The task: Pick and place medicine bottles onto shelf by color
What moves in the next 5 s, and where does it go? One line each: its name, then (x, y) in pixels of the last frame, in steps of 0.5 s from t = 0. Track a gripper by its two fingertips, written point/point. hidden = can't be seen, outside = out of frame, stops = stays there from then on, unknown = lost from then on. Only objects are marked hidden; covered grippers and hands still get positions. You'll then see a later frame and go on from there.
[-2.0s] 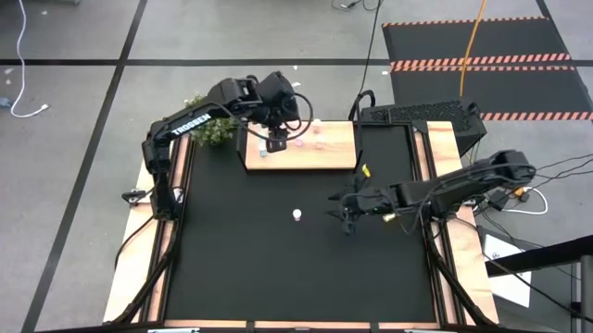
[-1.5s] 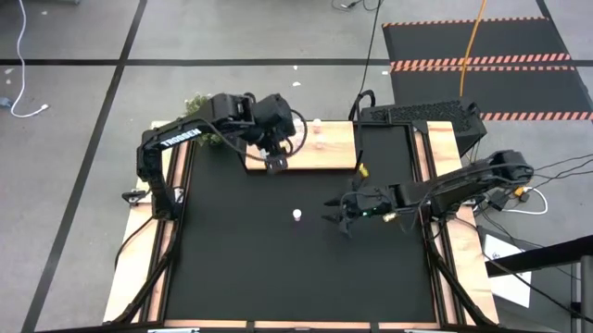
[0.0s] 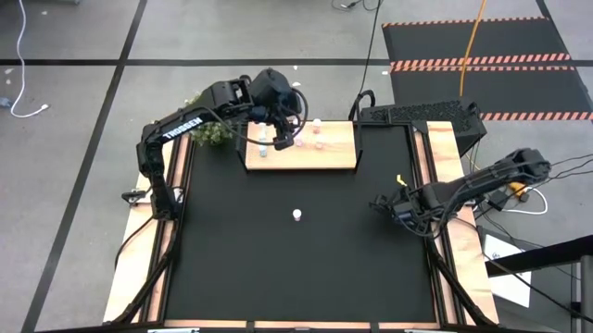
yellow medicine bottle: hidden (391, 219) (392, 221) (371, 240) (343, 195) (342, 184) (335, 179) (335, 179) (335, 179) (335, 178) (320, 163)
left gripper: (294, 132)/(294, 119) (296, 120)/(294, 108) (296, 118)/(294, 106) (305, 119)/(300, 106) (325, 163)/(324, 148) (337, 188)/(340, 169) (333, 184)/(336, 166) (333, 183)/(336, 168) (333, 182)/(336, 170) (333, 179)/(335, 171) (319, 165)/(320, 157)
right gripper: (372, 212)/(369, 203) (375, 212)/(367, 201) (376, 215)/(365, 203) (371, 244)/(368, 236) (339, 203)/(342, 196) (338, 191)/(341, 183) (333, 187)/(335, 179) (332, 186)/(335, 179) (332, 186)/(335, 179) (331, 186)/(335, 178) (331, 187)/(337, 174)

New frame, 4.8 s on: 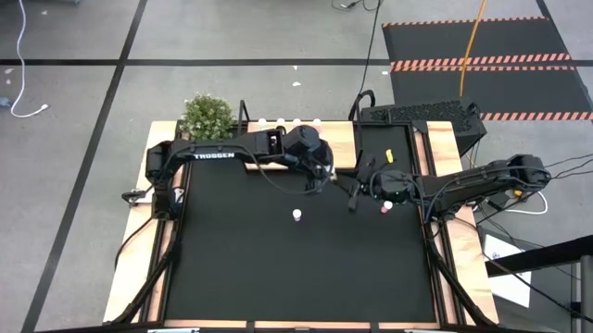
yellow medicine bottle: (331, 173) (304, 149) (286, 148) stops
left gripper: (329, 175)/(331, 166) (303, 151)/(305, 142) (285, 150)/(287, 142) (284, 151)/(286, 143) (283, 152)/(286, 143) (284, 159)/(288, 145) (288, 182)/(292, 167) (293, 205)/(297, 189) (296, 223)/(300, 206) (296, 221)/(299, 208) (296, 218)/(299, 210)
right gripper: (332, 182)/(338, 170) (331, 193)/(336, 179) (333, 196)/(337, 182) (333, 196)/(337, 182) (333, 196)/(337, 182) (332, 198)/(337, 184) (332, 208)/(335, 194) (331, 218)/(333, 203) (331, 226)/(331, 211) stops

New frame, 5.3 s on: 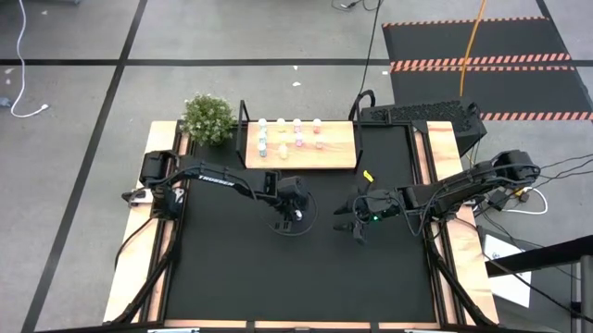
purple medicine bottle: (298, 215) (309, 178) (299, 143) (301, 150) (300, 154) stops
left gripper: (296, 217)/(299, 209) (308, 181)/(310, 172) (298, 145)/(300, 137) (300, 150)/(302, 142) (300, 153)/(302, 144) (300, 154)/(303, 141) (301, 147)/(302, 133) (312, 135)/(310, 122) (320, 138)/(317, 124) (323, 152)/(322, 136) (324, 161)/(324, 145)
right gripper: (333, 228)/(334, 213) (333, 227)/(334, 213) (335, 225)/(335, 210) (333, 221)/(335, 207) (333, 220)/(335, 206) (333, 219)/(335, 205) (333, 215)/(335, 201) (343, 200)/(344, 189) (366, 201)/(367, 192) (383, 205)/(385, 194) (382, 212)/(385, 200)

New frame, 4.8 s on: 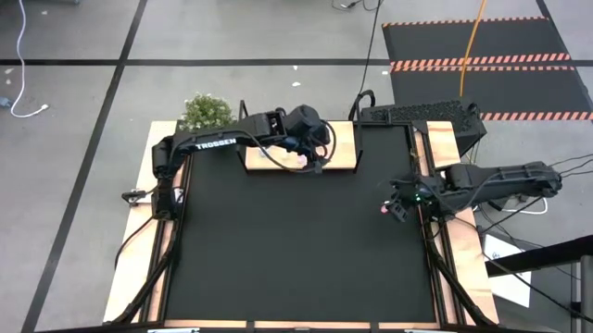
pink medicine bottle: (386, 206) (386, 206) (385, 206) (383, 207) (376, 207) (362, 197) (355, 194) (354, 194) (354, 194) (354, 194) (354, 178)
left gripper: (326, 161)/(327, 145) (320, 162)/(321, 145) (316, 154)/(317, 140) (321, 150)/(320, 136) (332, 156)/(334, 137) (359, 184)/(362, 169) (352, 200)/(357, 183) (352, 198)/(357, 186) (352, 196)/(356, 189) (352, 196)/(356, 189) (354, 179)/(357, 172)
right gripper: (383, 211)/(385, 199) (382, 214)/(385, 203) (382, 213)/(382, 205) (380, 213)/(380, 205) (373, 214)/(373, 205) (359, 203)/(361, 195) (352, 201)/(354, 193) (352, 201)/(354, 193) (352, 201)/(354, 193) (351, 203)/(354, 190) (349, 189)/(356, 175)

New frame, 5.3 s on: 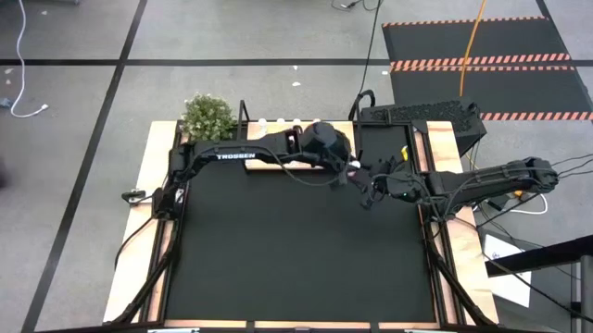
pink medicine bottle: (354, 167) (360, 143) (362, 146) (357, 162) (353, 169) (353, 168) (351, 167) (342, 161) (324, 146) (321, 150) (320, 152)
left gripper: (356, 168)/(358, 161) (363, 141)/(362, 134) (365, 144)/(364, 136) (355, 161)/(356, 148) (350, 170)/(353, 155) (350, 170)/(353, 158) (346, 167)/(350, 160) (338, 161)/(341, 154) (323, 147)/(325, 139) (320, 151)/(323, 143) (320, 154)/(323, 142)
right gripper: (347, 179)/(357, 165) (359, 163)/(365, 150) (359, 158)/(365, 149) (356, 170)/(360, 163) (354, 176)/(358, 169) (354, 176)/(358, 168) (355, 176)/(360, 167) (358, 178)/(365, 164) stops

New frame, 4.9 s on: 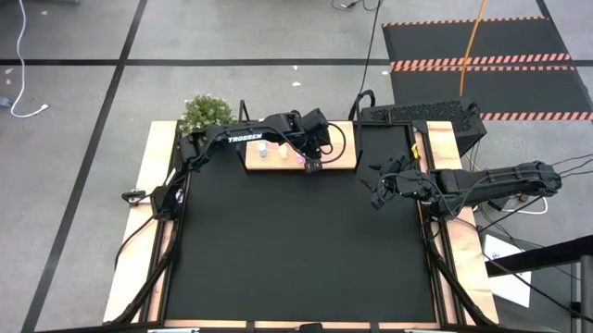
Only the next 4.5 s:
left gripper: (320, 153)/(322, 143) (316, 148)/(318, 135) (310, 138)/(310, 123) (275, 147)/(275, 141) (248, 179)/(248, 177) (240, 183)/(240, 181) (238, 191)/(238, 189) (238, 199)/(238, 197) (231, 203)/(231, 201) (228, 201)/(228, 199)
right gripper: (359, 179)/(369, 166) (356, 182)/(364, 167) (350, 185)/(355, 170) (360, 190)/(361, 188) (380, 184)/(380, 182) (385, 183)/(385, 181) (373, 192)/(373, 190) (373, 188)/(373, 186) (370, 192)/(370, 190) (370, 191)/(370, 189)

